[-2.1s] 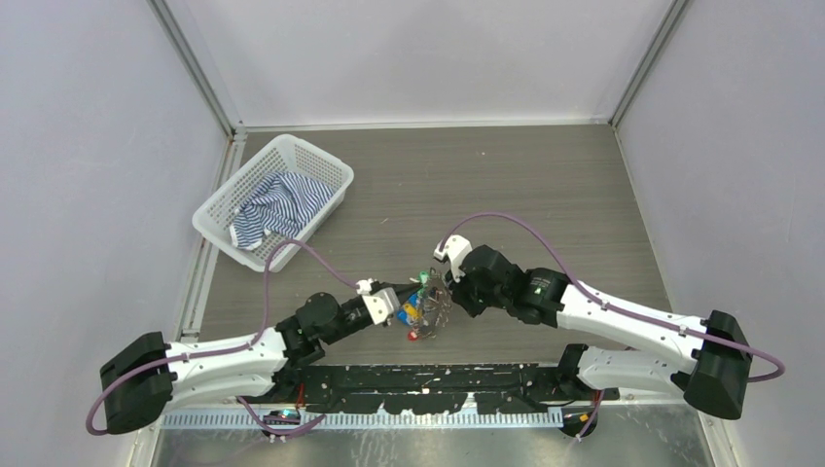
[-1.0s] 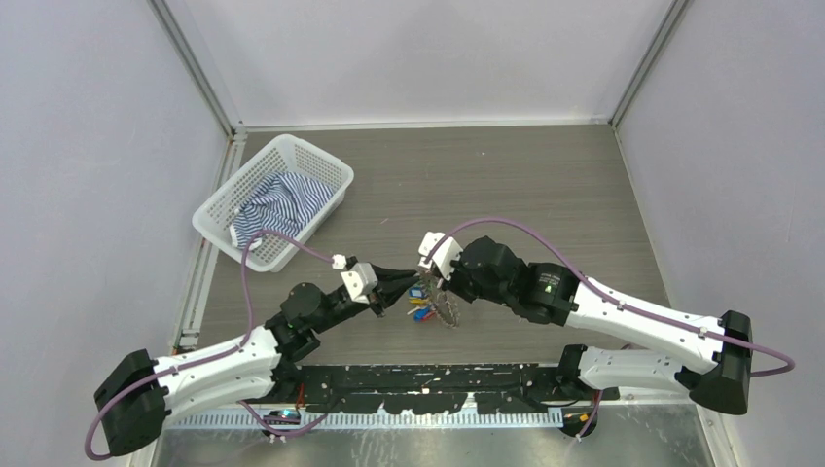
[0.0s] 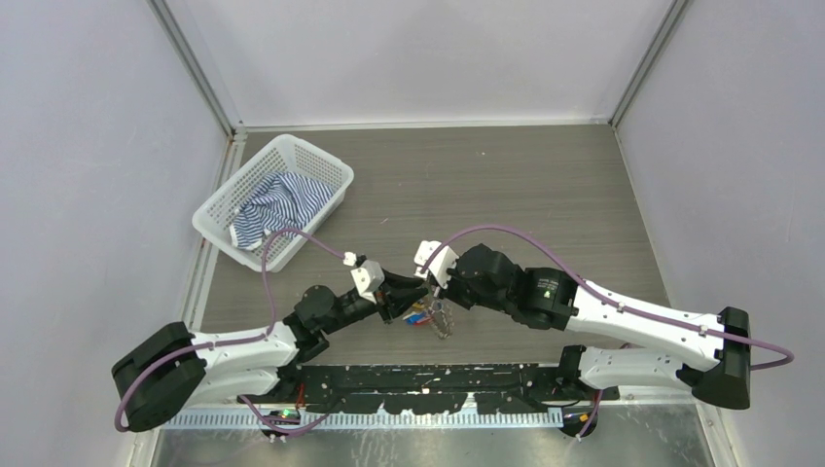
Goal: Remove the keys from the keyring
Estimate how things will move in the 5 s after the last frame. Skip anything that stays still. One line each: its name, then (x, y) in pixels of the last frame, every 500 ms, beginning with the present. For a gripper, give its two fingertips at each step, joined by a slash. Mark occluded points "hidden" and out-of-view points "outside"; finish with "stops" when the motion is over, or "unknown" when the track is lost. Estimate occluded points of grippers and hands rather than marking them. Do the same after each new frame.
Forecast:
robot's left gripper: (424, 281)/(428, 288) (426, 282)/(429, 287) (426, 283)/(428, 287) (427, 282)/(429, 288) (427, 279)/(430, 285) (432, 284)/(432, 285) (436, 292)/(437, 293) stops

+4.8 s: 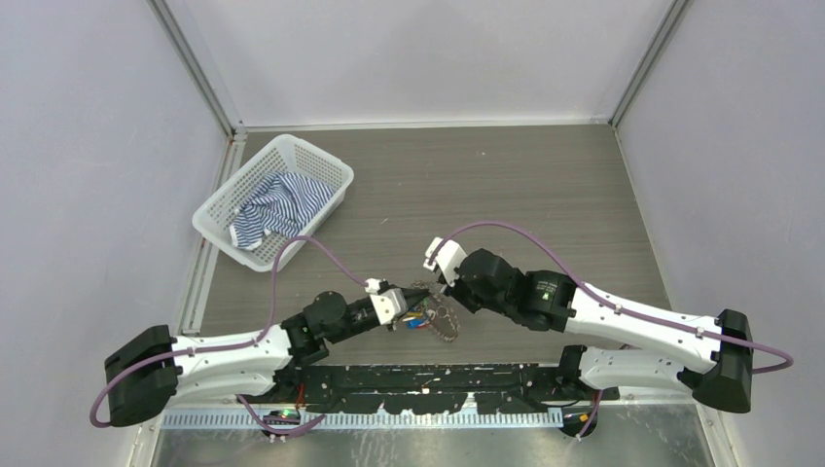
robot's left gripper: (430, 292)/(430, 293) (431, 293)/(432, 294) (431, 294)/(431, 295) (430, 295)/(430, 296) (427, 297)/(427, 297) (427, 295)/(427, 296) (420, 277)/(426, 286) (430, 284)/(432, 288) (433, 282)/(435, 288) (435, 280)/(438, 287) (434, 274)/(437, 282)

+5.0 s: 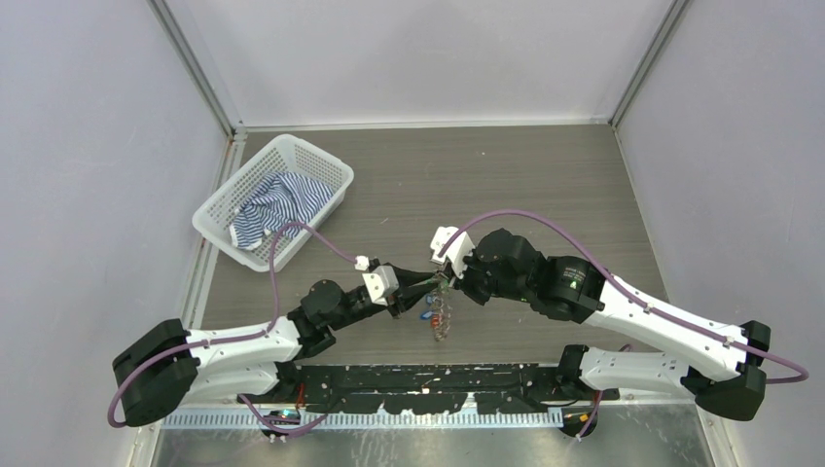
robot's left gripper: (434, 274)/(437, 281) (435, 272)/(439, 281) (440, 275)/(443, 281) (441, 278)/(441, 278) (439, 275)/(440, 276) (438, 275)/(441, 282) (435, 266)/(439, 272) (441, 270)/(442, 271) (443, 279)/(443, 280) (445, 291)/(445, 292) (444, 294)/(444, 295)

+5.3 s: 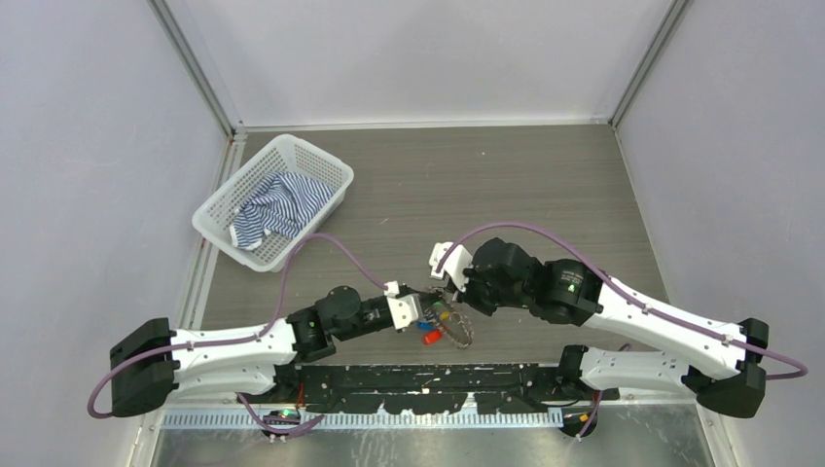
robot's right gripper: (459, 293)/(460, 292) (455, 299)/(455, 297) (456, 295)/(456, 294) (456, 300)/(456, 299) (457, 306)/(457, 305) (457, 306)/(458, 305) (455, 307)/(455, 306) stops

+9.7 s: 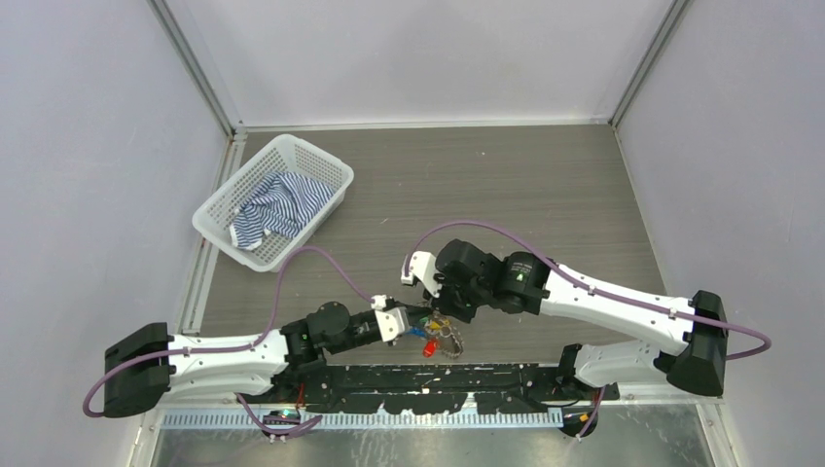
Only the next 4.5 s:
robot's left gripper: (433, 309)/(433, 310) (432, 307)/(432, 308) (427, 296)/(428, 297) (425, 295)/(427, 298) (422, 295)/(425, 301) (427, 295)/(430, 300) (435, 298)/(436, 300) stops
robot's right gripper: (443, 312)/(443, 310) (446, 305)/(447, 304) (444, 295)/(444, 294) (439, 299)/(439, 297) (438, 302)/(439, 300) (439, 302)/(440, 300) (447, 301)/(448, 299) (449, 299)/(449, 297) (449, 298)/(449, 297) (453, 292)/(454, 291)

